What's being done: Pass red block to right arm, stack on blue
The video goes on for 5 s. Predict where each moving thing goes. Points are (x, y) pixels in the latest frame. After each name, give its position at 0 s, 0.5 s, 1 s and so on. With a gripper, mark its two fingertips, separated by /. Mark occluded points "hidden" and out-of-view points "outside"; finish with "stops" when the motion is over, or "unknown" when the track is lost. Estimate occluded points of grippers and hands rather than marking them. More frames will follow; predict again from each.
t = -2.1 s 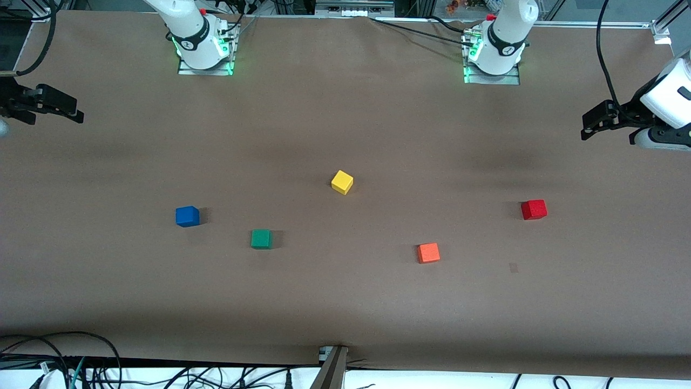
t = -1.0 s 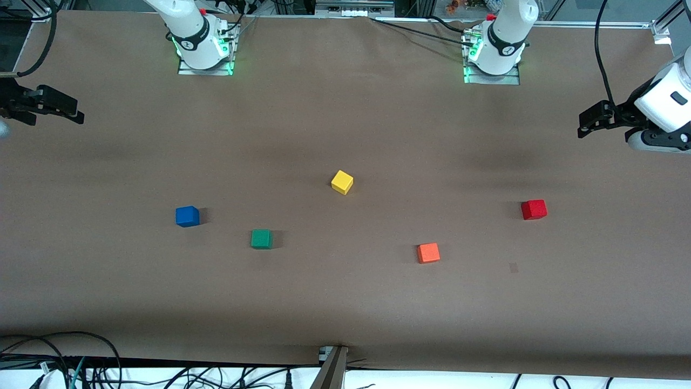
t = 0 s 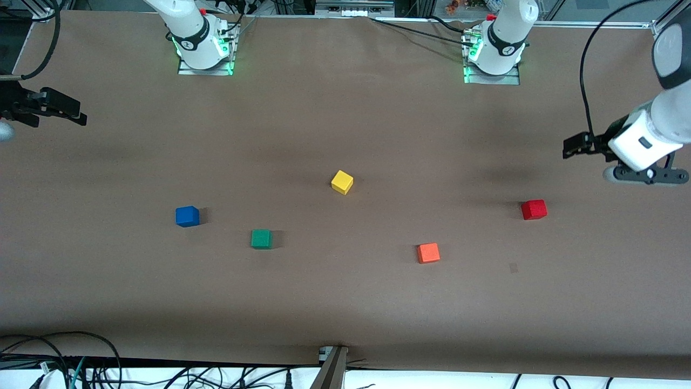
red block: (533, 210) (533, 210) (533, 210) (533, 210) (533, 210) (533, 212) (532, 217) (519, 218) (470, 205) (420, 191) (375, 183)
robot's left gripper: (565, 156)/(604, 159) (545, 187)/(579, 189) (533, 206)/(563, 206) (524, 209)/(552, 209) (520, 208)/(547, 208) (523, 210)/(539, 211) (530, 214)/(547, 216) (508, 211)/(525, 219) (439, 197)/(454, 212) (404, 181)/(412, 203) (368, 172)/(374, 195)
robot's right gripper: (40, 123)/(83, 121) (42, 125)/(86, 123) (44, 126)/(87, 124) (47, 129)/(90, 127) (48, 129)/(91, 128) (52, 127)/(94, 126) (59, 131)/(99, 129) (99, 141)/(131, 136) (142, 152)/(163, 146) (192, 166)/(200, 165) (245, 178)/(241, 180)

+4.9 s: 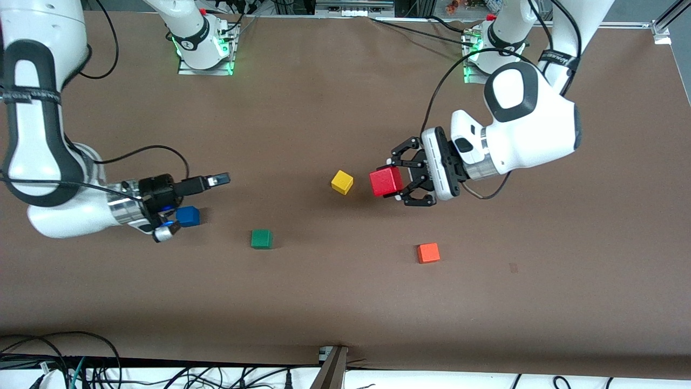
red block: (385, 182) (352, 185) (334, 189) (321, 187) (318, 189) (314, 190) (312, 190) (309, 189) (307, 189) (305, 188) (282, 193)
robot's left gripper: (379, 172)/(386, 195) (346, 177)/(352, 200) (326, 181)/(333, 204) (314, 178)/(319, 200) (311, 180)/(316, 203) (308, 181)/(314, 204) (306, 180)/(311, 203) (303, 179)/(308, 202) (303, 172)/(312, 209) (305, 164)/(316, 204) (318, 151)/(330, 191)
robot's right gripper: (229, 175)/(229, 176) (276, 186)/(268, 190) (313, 191)/(303, 195) (314, 195)/(300, 200) (317, 197)/(304, 200) (318, 199)/(307, 200) (321, 197)/(310, 198) (320, 188)/(312, 188) (317, 188)/(309, 188) (315, 188)/(309, 188) (290, 196)/(290, 192)

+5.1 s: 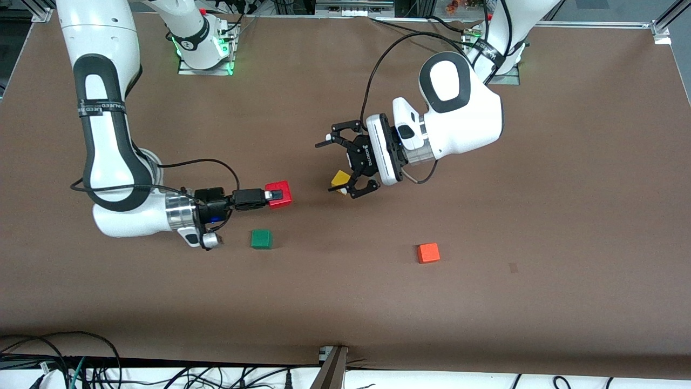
red block: (278, 194) (237, 206) (216, 208) (195, 210) (179, 211) stops
robot's left gripper: (317, 147)/(329, 187) (339, 135)/(345, 175) (377, 116)/(385, 155) (392, 129)/(415, 155) (453, 144)/(489, 159) (549, 158)/(589, 160) (584, 127)/(626, 125) (563, 122)/(606, 122) stops
robot's right gripper: (282, 197)/(284, 194) (234, 211)/(245, 206) (188, 215)/(206, 210) (171, 218)/(189, 215) (172, 214)/(189, 211) (169, 215)/(187, 213) (169, 216)/(187, 213) (170, 216)/(188, 213) (161, 218)/(191, 214) (150, 213)/(182, 208) (112, 194)/(148, 189)

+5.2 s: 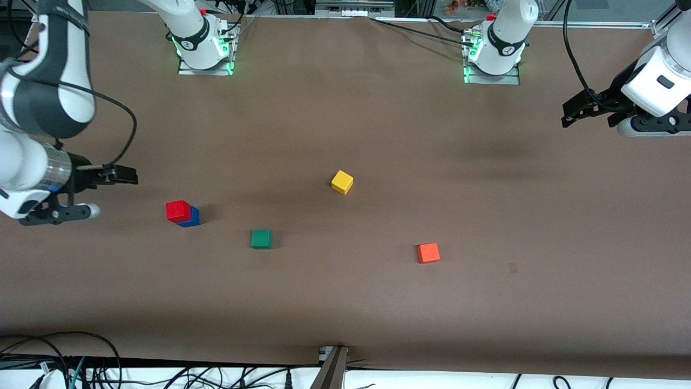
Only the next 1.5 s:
robot's right gripper: (97, 184)/(135, 180) (70, 154)/(111, 154) (62, 118)/(104, 122) (42, 94)/(86, 98)

